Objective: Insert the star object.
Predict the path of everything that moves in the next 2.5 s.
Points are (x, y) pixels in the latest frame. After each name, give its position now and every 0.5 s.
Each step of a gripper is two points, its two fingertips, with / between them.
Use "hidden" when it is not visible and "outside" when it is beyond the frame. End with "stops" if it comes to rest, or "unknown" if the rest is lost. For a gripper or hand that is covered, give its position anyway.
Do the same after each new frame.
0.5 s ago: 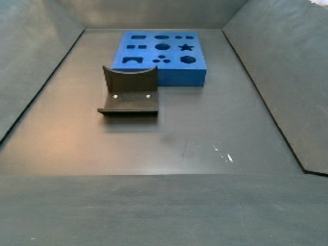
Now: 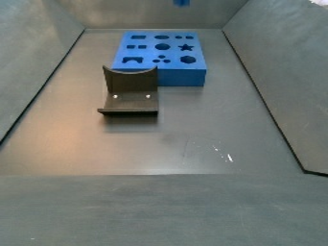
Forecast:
blue star-shaped peg: (181, 1) (181, 11) (184, 24) (187, 30) (187, 37) (187, 45)
robot gripper: outside (172, 6)/(192, 6) (175, 18)/(194, 18) (177, 25)/(196, 26) (178, 33)/(196, 35) (177, 42)/(195, 45)

